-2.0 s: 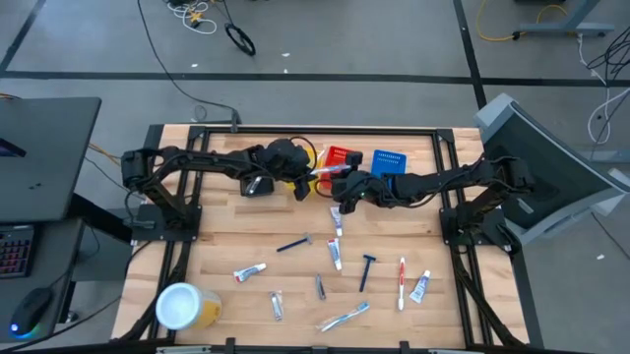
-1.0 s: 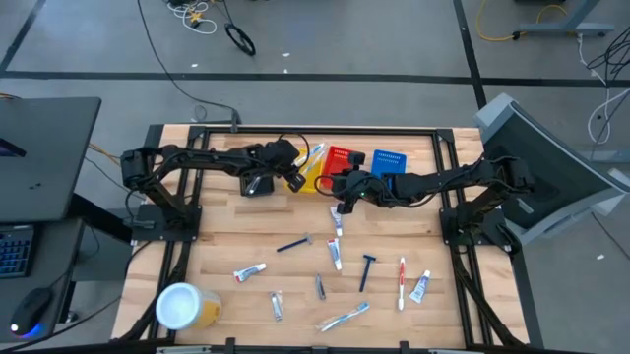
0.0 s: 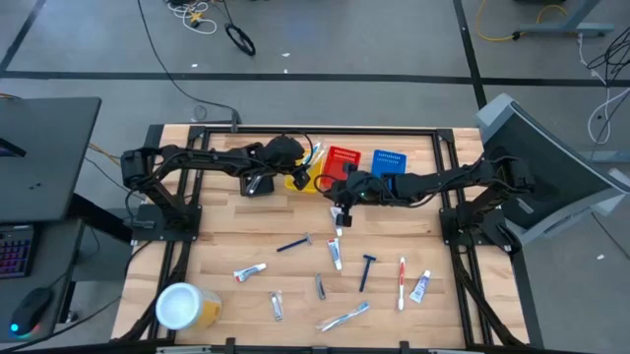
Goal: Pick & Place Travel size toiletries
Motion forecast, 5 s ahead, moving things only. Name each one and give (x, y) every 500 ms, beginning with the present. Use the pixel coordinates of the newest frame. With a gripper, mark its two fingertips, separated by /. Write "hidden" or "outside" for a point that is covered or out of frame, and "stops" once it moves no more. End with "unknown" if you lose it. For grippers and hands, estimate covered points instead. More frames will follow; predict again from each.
robot's left gripper: (304, 158)/(310, 166) (304, 158)/(309, 166) (304, 158)/(309, 166) (304, 158)/(309, 166) (304, 158)/(309, 166) (312, 150)/(318, 157) (318, 172)/(322, 180) stops
robot's right gripper: (324, 196)/(325, 193) (323, 192)/(324, 189) (323, 191)/(324, 188) (324, 205)/(326, 196) (339, 213)/(342, 205) (344, 212)/(348, 205) (340, 208)/(346, 204) (337, 216)/(343, 213) (338, 216)/(342, 214) (339, 215)/(340, 215) (334, 215)/(334, 215)

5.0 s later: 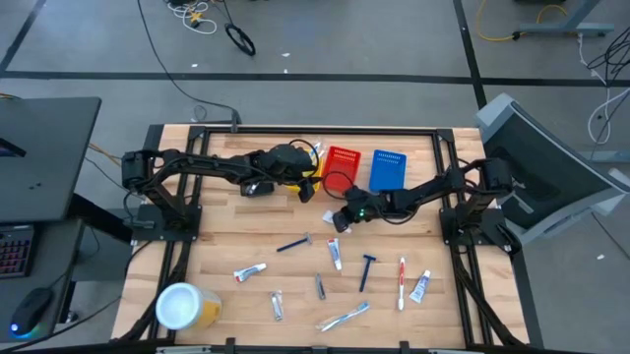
small white toothpaste tube: (337, 222) (340, 179) (341, 166) (342, 166) stops
blue razor with grey head: (294, 244) (294, 244) (294, 244) (294, 244) (294, 244) (294, 244) (294, 244) (294, 244) (294, 243) (296, 243) (306, 237)
robot's left gripper: (317, 170)/(321, 178) (317, 168)/(321, 177) (317, 168)/(321, 177) (317, 168)/(321, 177) (317, 169)/(322, 177) (309, 200)/(311, 208) (301, 228)/(302, 236) (299, 239)/(299, 248) (288, 241)/(290, 249) (288, 244)/(288, 245) (301, 239)/(301, 240)
robot's right gripper: (334, 215)/(334, 215) (344, 172)/(344, 172) (343, 160)/(343, 160) (344, 154)/(346, 153) (334, 166)/(336, 163) (328, 202)/(329, 199) (329, 209)/(331, 206) (330, 239)/(331, 235) (330, 241)/(331, 237) (330, 241)/(331, 237) (328, 248)/(328, 244)

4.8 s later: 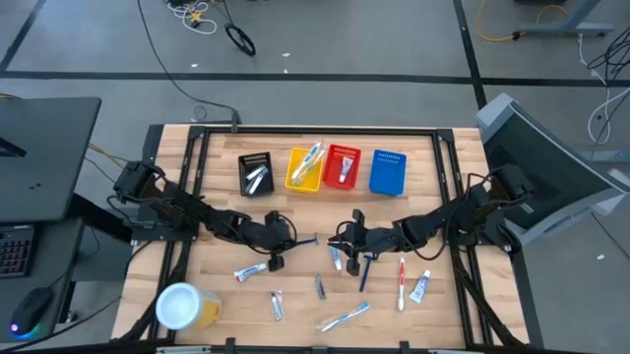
blue razor with grey head: (301, 243) (312, 229) (318, 233) (318, 234) (317, 236) (314, 235) (311, 234) (309, 235) (310, 233) (313, 231) (315, 230)
robot's left gripper: (295, 244)/(295, 246) (309, 230)/(310, 232) (317, 235)/(317, 237) (317, 238)/(317, 239) (317, 239)/(317, 241) (316, 235)/(317, 237) stops
robot's right gripper: (328, 243)/(329, 239) (327, 248)/(328, 244) (319, 236)/(320, 232) (319, 241)/(320, 237) (319, 241)/(320, 237) (322, 237)/(323, 233) (321, 234)/(322, 230) (320, 237)/(321, 233) (319, 235)/(322, 226) (316, 232)/(318, 223) (317, 229)/(317, 226)

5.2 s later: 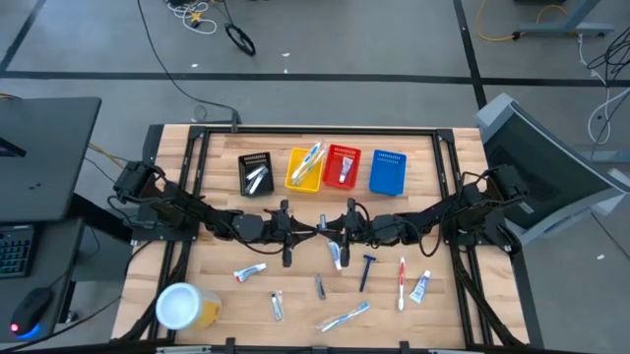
blue razor with grey head: (316, 229) (318, 229) (345, 209) (373, 178) (380, 173) (382, 175) stops
robot's left gripper: (316, 231)/(316, 235) (315, 231)/(316, 235) (311, 219)/(313, 227) (311, 221)/(313, 229) (311, 221)/(313, 229) (311, 221)/(313, 229) (311, 218)/(314, 226) (311, 216)/(314, 224) (301, 192)/(306, 199) (309, 206)/(312, 212) (318, 243)/(316, 250)
robot's right gripper: (317, 229)/(317, 226) (317, 230)/(318, 227) (338, 201)/(340, 199) (371, 171)/(373, 170) (389, 169)/(391, 168) (381, 171)/(385, 168) (379, 170)/(384, 167) (354, 171)/(356, 166) (348, 194)/(349, 188) (342, 206)/(342, 200) (340, 199)/(341, 194)

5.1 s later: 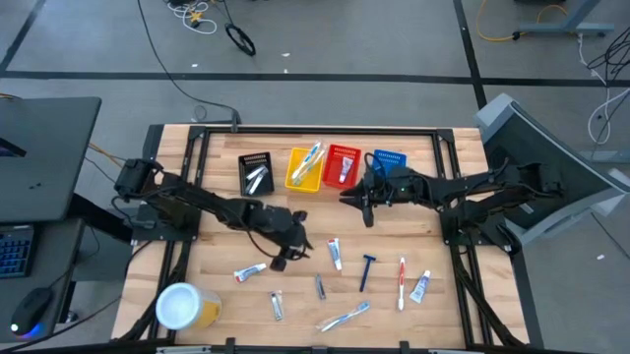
wrapped silver nail clipper: (277, 306) (277, 306) (277, 306) (283, 303) (298, 267) (285, 213) hidden hidden hidden hidden (256, 176)
robot's left gripper: (312, 252)/(310, 258) (291, 288)/(287, 298) (281, 304)/(276, 312) (286, 302)/(285, 304) (301, 267)/(300, 268) (285, 204)/(286, 206) (256, 170)/(258, 172) (254, 174)/(259, 178) (266, 176)/(273, 184) (296, 191)/(301, 202) (305, 217)/(308, 228)
robot's right gripper: (340, 201)/(341, 195) (341, 228)/(340, 222) (344, 243)/(343, 236) (344, 243)/(343, 236) (344, 243)/(343, 236) (344, 242)/(343, 235) (344, 241)/(343, 234) (343, 236)/(342, 229) (339, 234)/(339, 227) (344, 253)/(342, 246) (354, 280)/(351, 273)

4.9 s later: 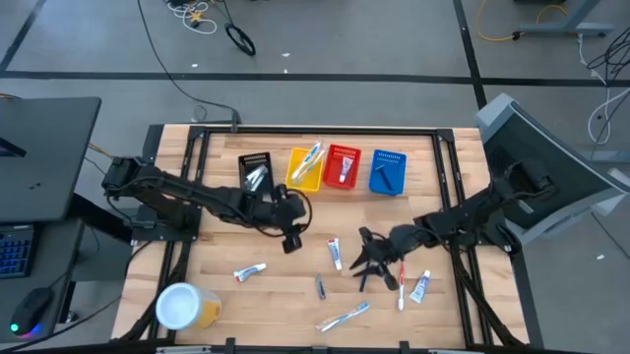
wrapped light blue toothbrush: (345, 317) (345, 317) (345, 317) (344, 315) (342, 310) (342, 303) (343, 267) (345, 243) (346, 233) (333, 234) (329, 231)
robot's left gripper: (305, 213)/(308, 223) (305, 220)/(307, 231) (305, 219)/(307, 230) (306, 219)/(307, 230) (306, 220)/(307, 231) (306, 216)/(307, 228) (306, 214)/(308, 225) (324, 222)/(325, 234) (325, 229)/(325, 242) stops
robot's right gripper: (353, 276)/(350, 269) (347, 296)/(344, 288) (351, 314)/(348, 306) (349, 319)/(347, 312) (349, 309)/(348, 303) (347, 312)/(347, 310) (353, 265)/(353, 264) (349, 242)/(349, 241) (341, 237)/(341, 235) (328, 237)/(328, 236) (326, 232)/(326, 231)

